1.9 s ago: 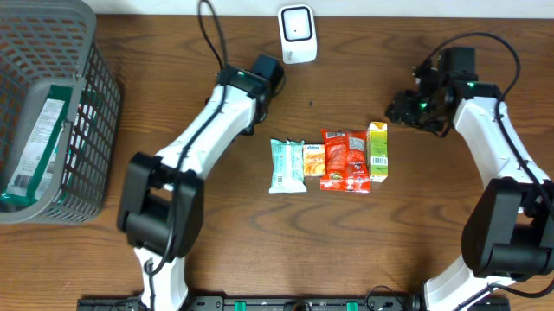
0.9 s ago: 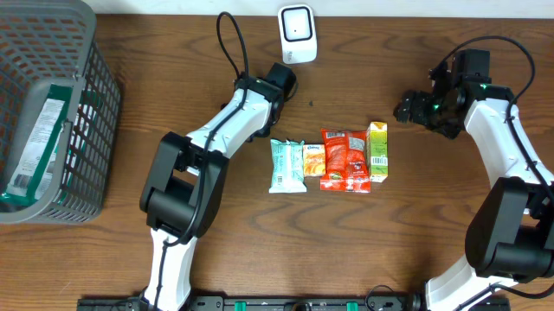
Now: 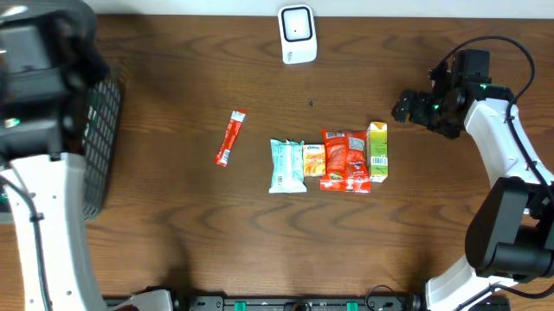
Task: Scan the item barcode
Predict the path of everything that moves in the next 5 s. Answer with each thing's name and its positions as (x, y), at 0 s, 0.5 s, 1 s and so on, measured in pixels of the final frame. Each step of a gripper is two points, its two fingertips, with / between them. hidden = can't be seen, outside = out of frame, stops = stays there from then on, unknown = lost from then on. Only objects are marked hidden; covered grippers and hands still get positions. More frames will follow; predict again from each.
large green and white 3M package: (42, 145) (42, 145) (42, 145) (42, 145) (40, 147) (30, 136) (22, 130) (103, 155) (168, 200) (174, 209) (175, 208)
robot's left gripper: (40, 69)/(75, 45) outside/(23, 103) (24, 146)/(66, 135) (40, 158)/(80, 148) (27, 168)/(50, 157) (37, 161)/(39, 160) outside (58, 71)/(60, 70) (213, 108)/(215, 108) (169, 152)/(200, 142) (152, 198)/(172, 186)

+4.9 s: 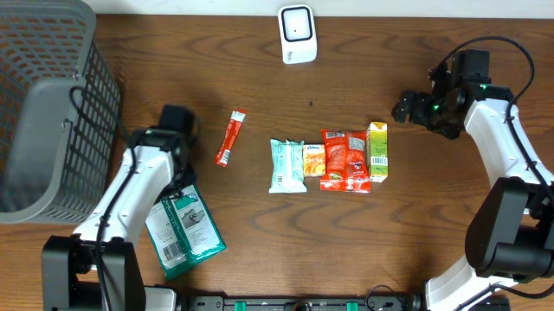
large green and white 3M package: (174, 209) (180, 206) (202, 191) (223, 177) (231, 175) stops
red stick sachet: (230, 138) (230, 138) (240, 137) (251, 136) (256, 136) stops
robot's left gripper: (157, 191)/(180, 179) (158, 207)/(176, 193) (180, 181)/(198, 171) (216, 168)/(236, 163) (224, 170)/(243, 165) (185, 152)/(217, 142) (158, 160)/(193, 144) stops
robot's right gripper: (394, 111)/(429, 123) (394, 111)/(429, 123) (394, 111)/(429, 123) (394, 111)/(429, 123) (394, 111)/(429, 123) (394, 112)/(429, 124) (394, 112)/(429, 124) (394, 112)/(429, 124) (394, 111)/(429, 123) (405, 123)/(407, 123) (360, 109)/(381, 111)

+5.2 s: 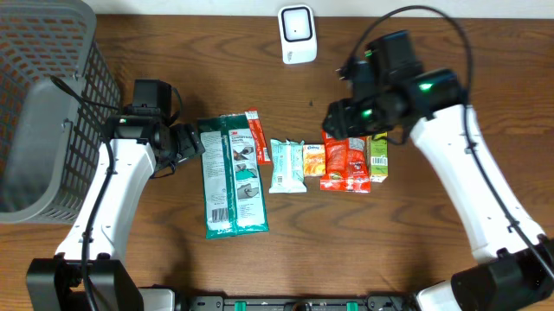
robot's right gripper: (324, 127)/(346, 124) (300, 140)/(319, 137) (312, 164)/(329, 163) (314, 156)/(334, 155) (308, 153)/(326, 151) (281, 159)/(296, 157) (285, 162)/(302, 161) (288, 163)/(306, 161) (275, 160)/(291, 158) (283, 163)/(299, 162) (287, 166)/(306, 164)

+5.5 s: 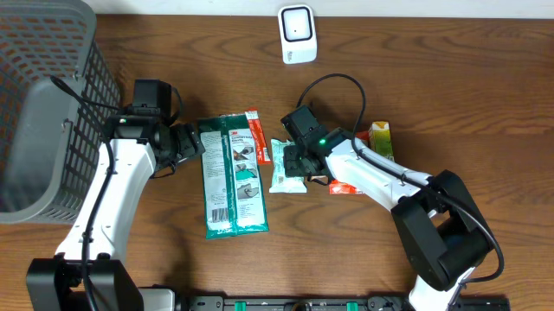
pale teal wipes pack: (287, 166) (287, 166) (287, 166) (287, 166) (287, 165) (292, 162) (286, 171) (281, 176) (281, 176) (282, 175) (283, 172)
robot's right gripper: (288, 165)/(305, 165) (287, 166)/(301, 167) (287, 161)/(302, 161) (288, 160)/(303, 161) (293, 162)/(294, 162) (297, 155)/(297, 155) (287, 168)/(288, 168) (281, 174)/(295, 173) (284, 176)/(293, 176) (282, 176)/(293, 175) (284, 174)/(284, 174)

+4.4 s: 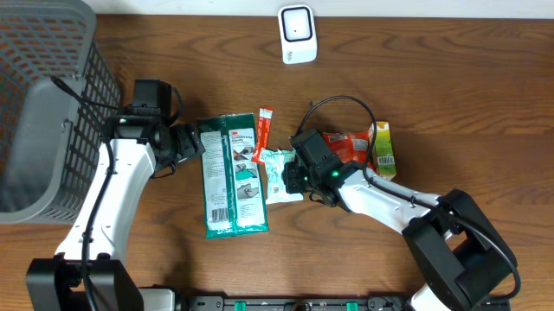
pale teal wipes pack: (281, 176) (282, 172) (284, 167) (284, 164) (293, 156) (303, 127) (314, 98) (333, 9) hidden (293, 2) (289, 7)
robot's right gripper: (282, 176)/(293, 176) (284, 174)/(284, 174) (288, 156)/(289, 156) (288, 161)/(288, 161) (297, 153)/(297, 153) (313, 133)/(313, 133) (325, 96)/(325, 96) outside outside outside (282, 2)/(282, 2)

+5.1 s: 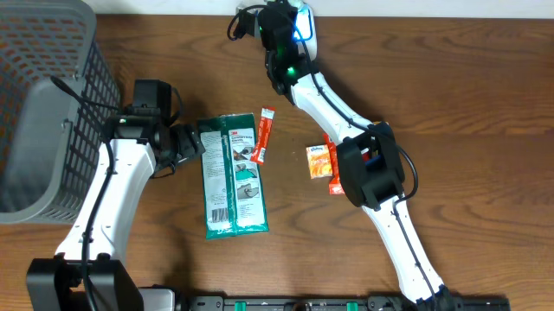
pale teal wipes pack: (288, 9) (286, 12) (284, 15) (348, 35) (413, 55) (470, 83) (491, 123) (494, 130) stops
robot's right gripper: (283, 2)/(283, 2) (284, 7)/(284, 7) (285, 11)/(285, 11) (289, 14)/(289, 14) outside (482, 82)/(482, 82) (481, 120)/(505, 127) (474, 113)/(501, 125) (411, 84)/(426, 90) (336, 96)/(352, 95) (287, 114)/(324, 104)

